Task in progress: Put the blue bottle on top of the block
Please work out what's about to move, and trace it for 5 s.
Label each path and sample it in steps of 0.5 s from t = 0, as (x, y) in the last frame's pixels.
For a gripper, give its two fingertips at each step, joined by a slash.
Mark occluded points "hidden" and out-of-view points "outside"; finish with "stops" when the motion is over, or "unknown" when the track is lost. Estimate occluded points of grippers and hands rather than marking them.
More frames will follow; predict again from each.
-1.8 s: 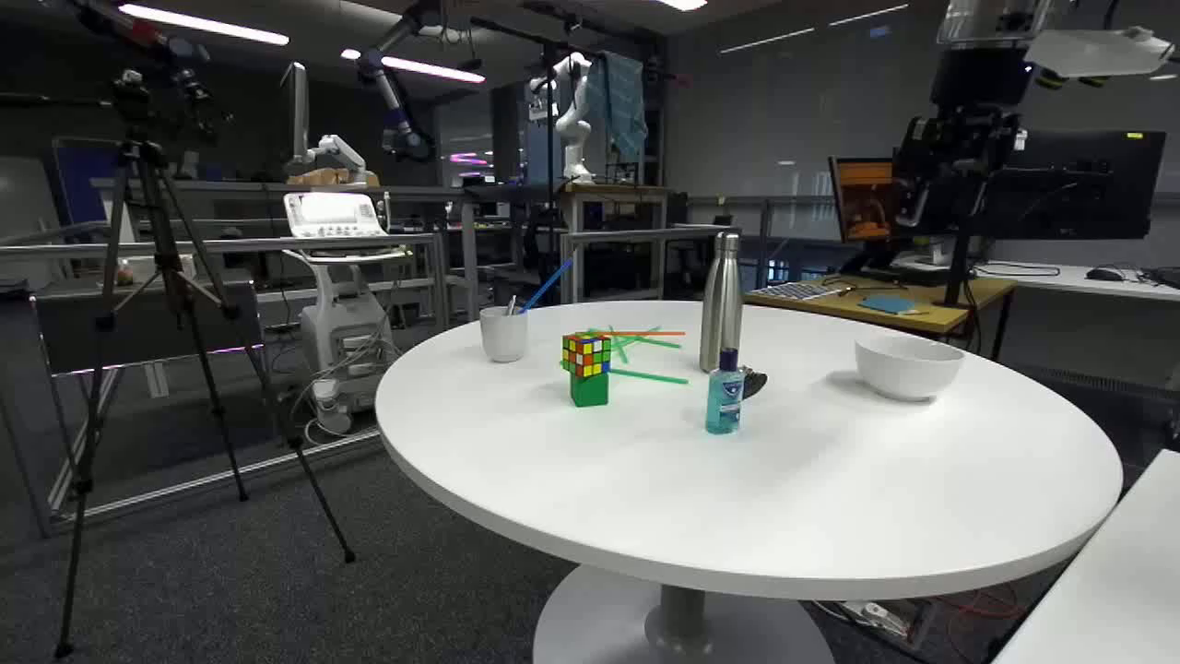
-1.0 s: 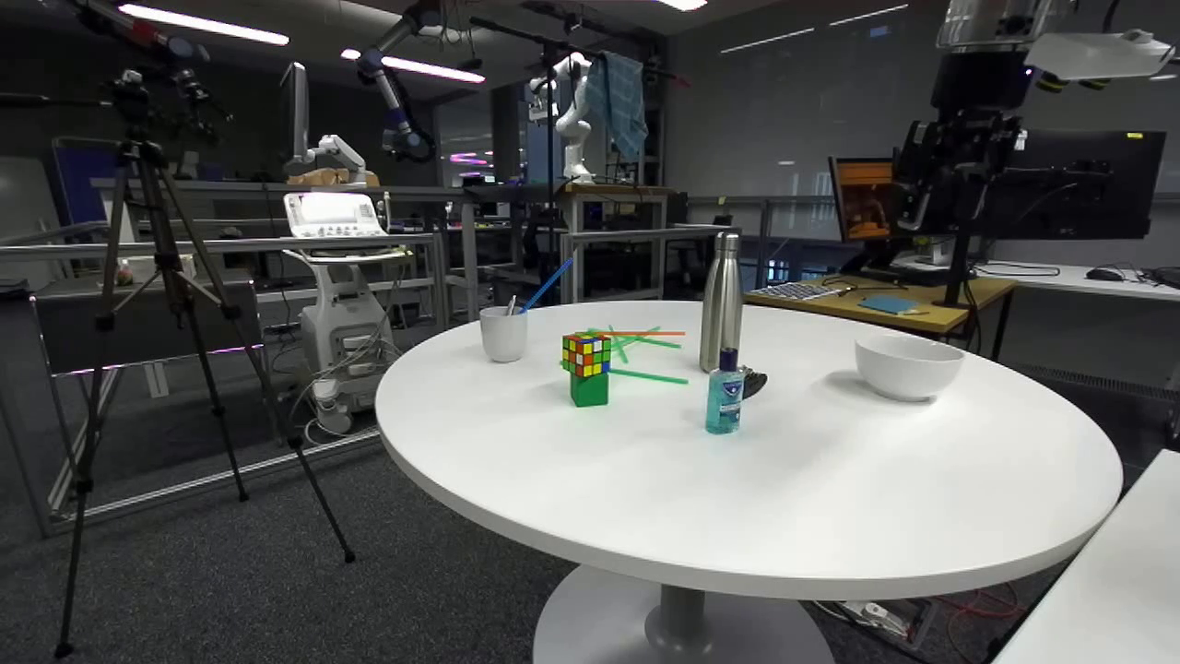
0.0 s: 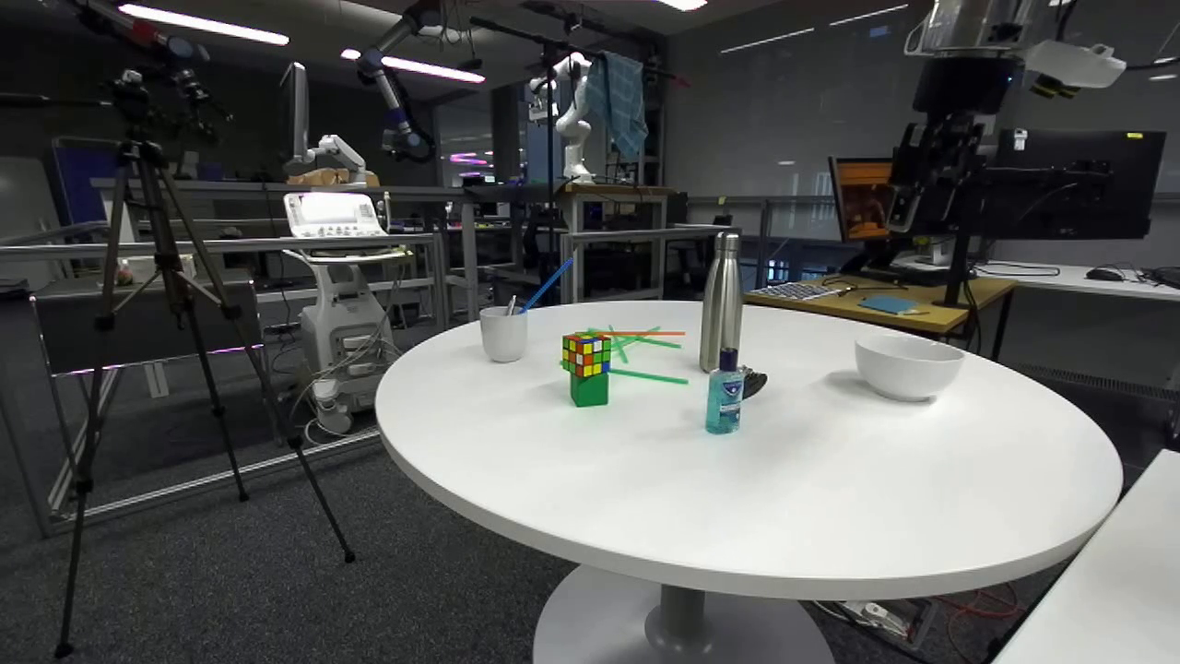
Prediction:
gripper: (928, 220)/(896, 230) (889, 237)/(875, 248) (853, 258)/(852, 269) (823, 272)/(831, 280) (798, 279)/(814, 286) (781, 298)/(801, 307) (760, 310)/(780, 318) (757, 311)/(776, 319) (756, 316)/(776, 324) (753, 331)/(775, 339) (739, 337)/(766, 345)

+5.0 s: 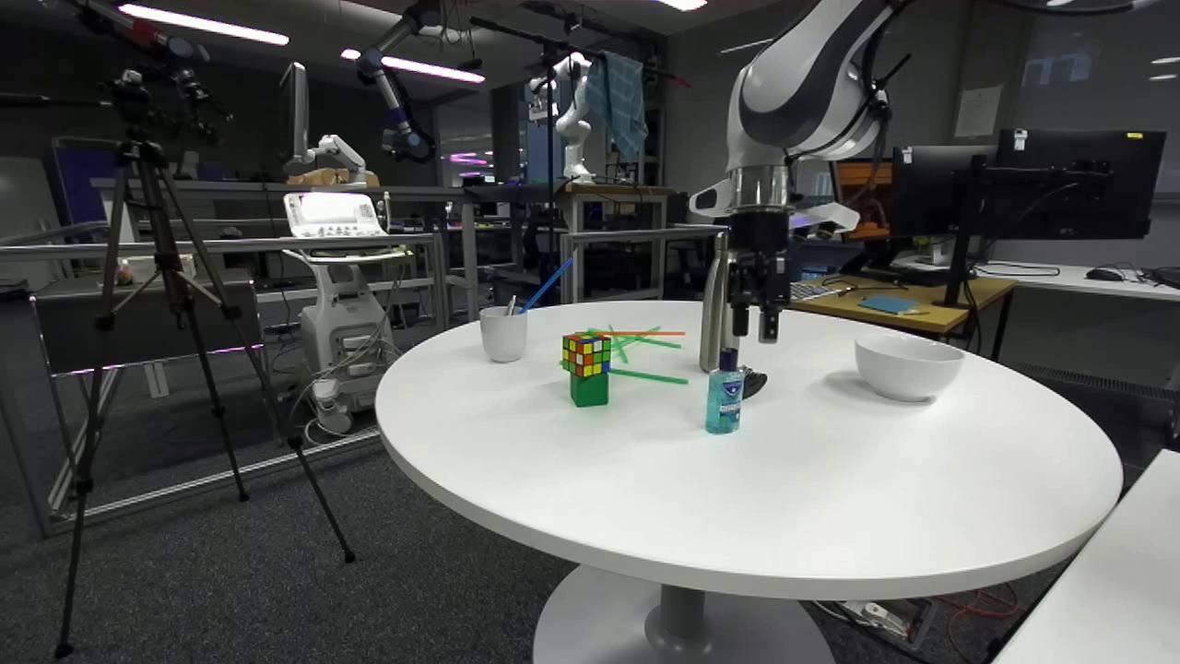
blue sanitizer bottle: (725, 393) (725, 393) (725, 393) (725, 393) (725, 393) (725, 393) (726, 396) (728, 399) (724, 393) (714, 374) (704, 356)
gripper: (739, 337)/(766, 345) (728, 338)/(757, 346) (715, 349)/(744, 356) (713, 360)/(743, 366) (715, 366)/(745, 372) (714, 378)/(743, 384) (715, 386)/(744, 390) (721, 395)/(735, 397) (722, 395)/(733, 397) (717, 381)/(728, 383) (702, 356)/(710, 359)

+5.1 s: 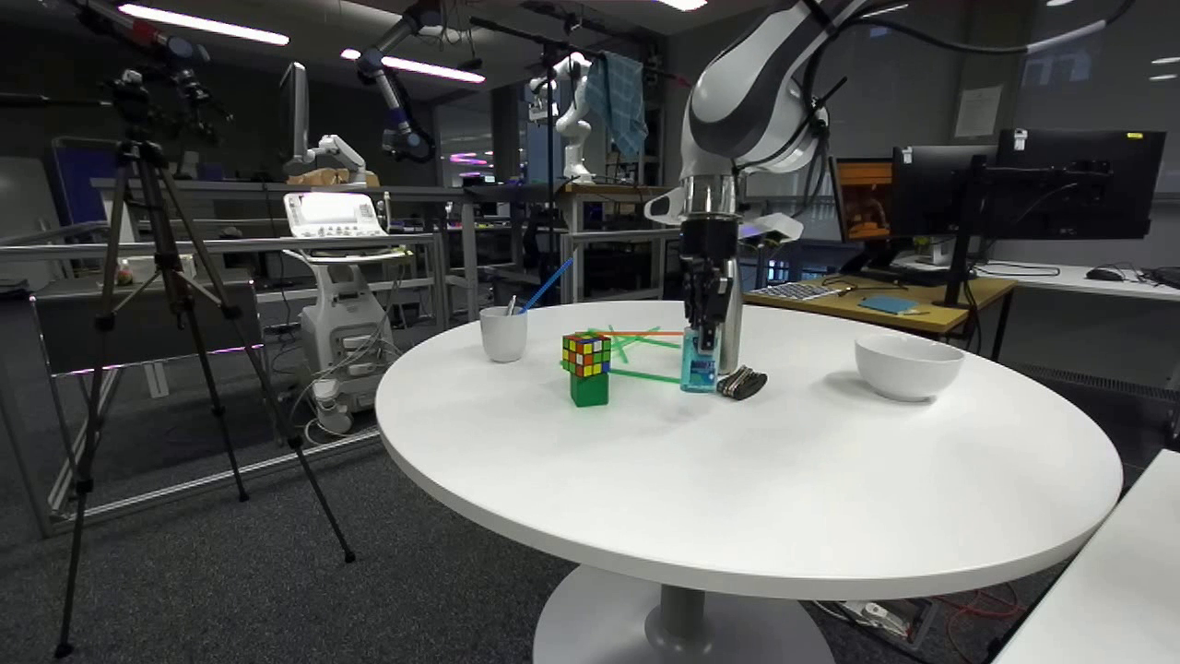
blue sanitizer bottle: (701, 352) (701, 347) (701, 342) (711, 322) (705, 310) (690, 301) (670, 294) (648, 290) (624, 287) (600, 284) (589, 288)
gripper: (696, 352)/(704, 355) (683, 344)/(688, 348) (696, 342)/(700, 346) (711, 323)/(714, 326) (705, 311)/(706, 314) (690, 303)/(690, 306) (671, 294)/(672, 297) (645, 286)/(645, 289) (623, 283)/(622, 286) (602, 285)/(601, 288) (591, 288)/(589, 291)

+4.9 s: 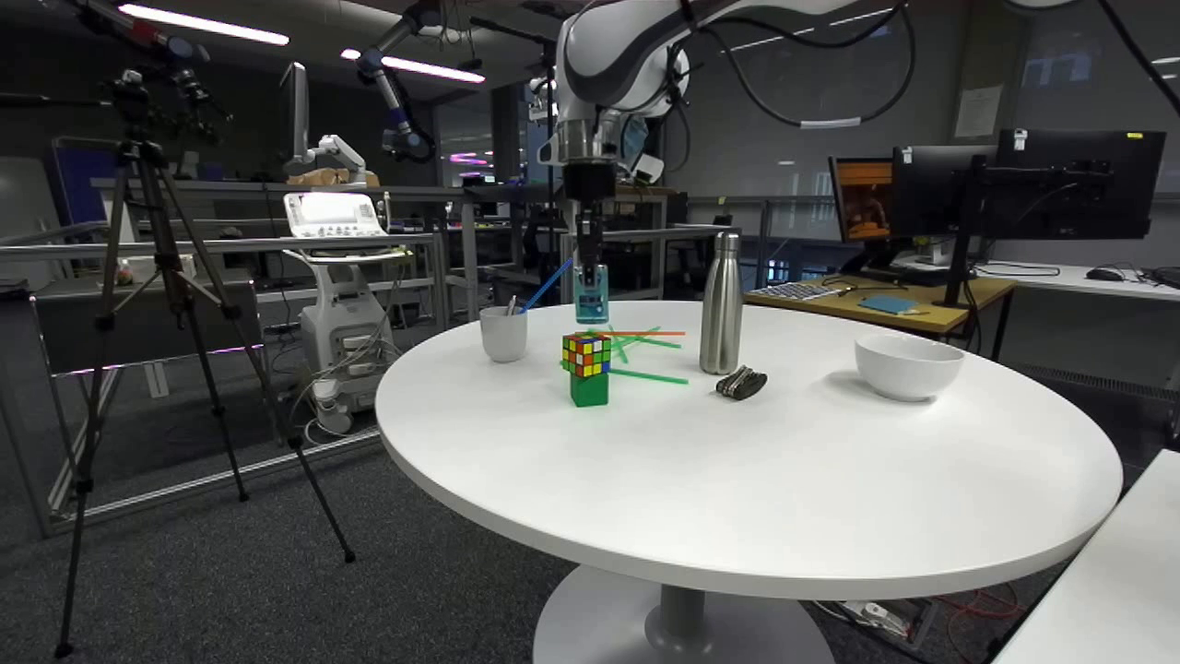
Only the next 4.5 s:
gripper: (592, 287)/(590, 290) (583, 292)/(581, 295) (580, 296)/(578, 300) (581, 296)/(579, 300) (581, 296)/(580, 300) (585, 299)/(583, 302) (587, 299)/(584, 303) (587, 288)/(582, 296) (584, 279)/(579, 287) (580, 252)/(575, 262)

